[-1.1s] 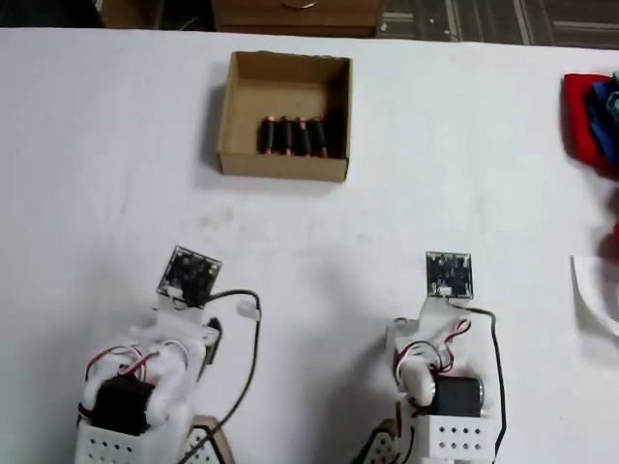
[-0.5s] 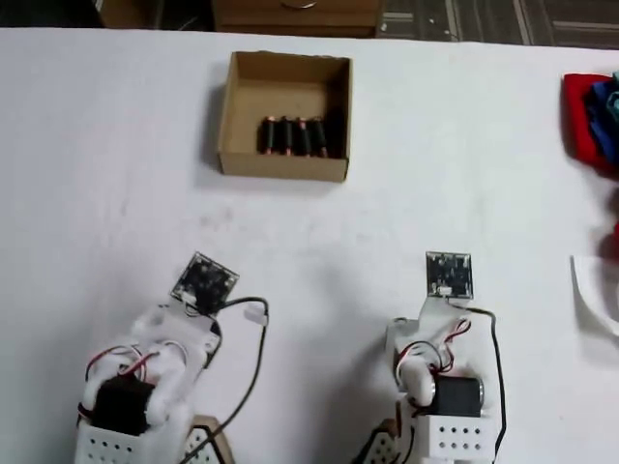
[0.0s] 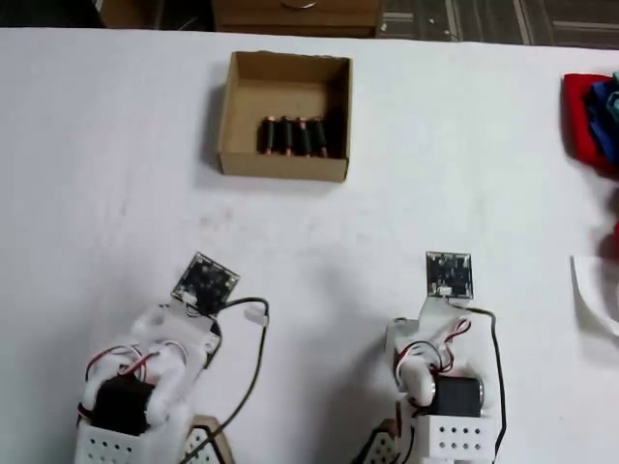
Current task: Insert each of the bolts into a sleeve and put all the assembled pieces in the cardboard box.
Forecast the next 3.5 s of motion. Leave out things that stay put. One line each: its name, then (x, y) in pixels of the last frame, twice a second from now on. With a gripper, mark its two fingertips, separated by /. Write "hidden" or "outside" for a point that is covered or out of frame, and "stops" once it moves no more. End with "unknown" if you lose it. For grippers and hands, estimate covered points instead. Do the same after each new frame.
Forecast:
left gripper: (181, 354)/(174, 350) (181, 354)/(174, 350) (183, 352)/(176, 348) (162, 347)/(154, 345) (156, 351)/(148, 350) (160, 354)/(152, 352) (166, 353)/(158, 352) (171, 353)/(163, 351)

